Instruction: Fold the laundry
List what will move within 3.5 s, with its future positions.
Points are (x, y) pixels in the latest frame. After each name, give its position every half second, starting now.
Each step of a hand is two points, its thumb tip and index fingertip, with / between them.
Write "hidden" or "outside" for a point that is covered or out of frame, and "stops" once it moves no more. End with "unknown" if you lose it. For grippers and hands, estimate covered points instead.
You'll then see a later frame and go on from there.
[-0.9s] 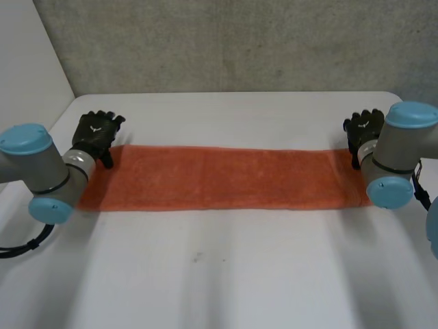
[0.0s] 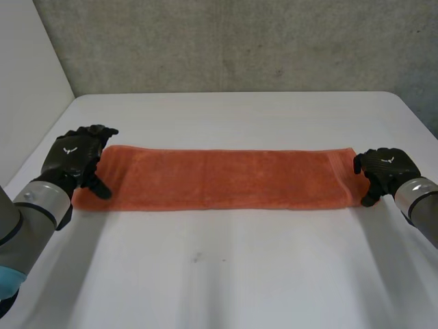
orange towel: (226, 179) (240, 182) (253, 189) (261, 193) (257, 193) (245, 193) (236, 193) (237, 193)
left robot hand: (107, 196)/(117, 132) (108, 199)/(118, 135) (113, 200)/(124, 135) (150, 197)/(167, 131) (187, 190)/(210, 122) (172, 184)/(188, 116) (192, 196)/(204, 132) (214, 221)/(222, 164)
right robot hand: (365, 203)/(357, 171) (404, 190)/(397, 169) (292, 205)/(268, 177) (259, 212)/(234, 172) (306, 204)/(295, 148) (277, 189)/(265, 129) (248, 195)/(234, 141) (254, 217)/(244, 169)

